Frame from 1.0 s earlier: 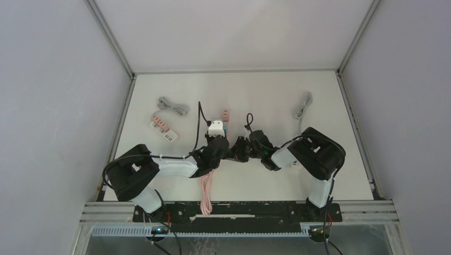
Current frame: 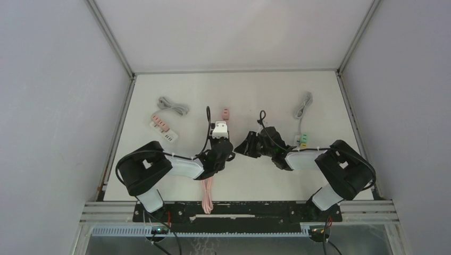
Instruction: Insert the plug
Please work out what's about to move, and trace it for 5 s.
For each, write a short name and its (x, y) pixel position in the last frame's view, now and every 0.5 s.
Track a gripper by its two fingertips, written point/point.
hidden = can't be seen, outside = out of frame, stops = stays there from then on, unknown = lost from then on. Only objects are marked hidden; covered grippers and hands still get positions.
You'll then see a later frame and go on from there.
robot's left gripper: (220, 134)/(225, 134) (220, 134)/(224, 134) (219, 132)/(223, 132) (221, 131)/(226, 131) (221, 131)/(226, 130) (221, 130)/(225, 130) (210, 137)/(224, 138) (208, 135)/(222, 135) (213, 132)/(223, 131) (218, 131)/(222, 130) (219, 130)/(224, 130)
robot's right gripper: (235, 149)/(239, 150) (241, 148)/(246, 150) (243, 145)/(251, 148) (244, 145)/(252, 148) (246, 144)/(254, 146) (241, 135)/(248, 138) (241, 137)/(248, 140) (242, 137)/(249, 140) (239, 128)/(245, 132) (235, 125)/(240, 129) (231, 119)/(236, 123)

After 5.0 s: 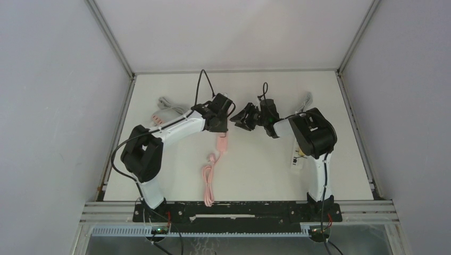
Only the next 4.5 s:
robot's left gripper: (220, 130)/(224, 130) (220, 130)/(225, 131) (222, 130)/(226, 131) (221, 133)/(226, 134) (221, 133)/(225, 134) (215, 139)/(226, 139) (203, 125)/(218, 124) (173, 123)/(193, 118) (132, 133)/(153, 124) (120, 142)/(139, 130)
robot's right gripper: (231, 119)/(235, 123) (225, 121)/(228, 123) (226, 121)/(228, 123) (231, 125)/(233, 127) (233, 122)/(236, 125) (237, 120)/(242, 122) (245, 119)/(255, 122) (258, 120)/(272, 123) (287, 119)/(306, 122) (309, 126)/(331, 131)

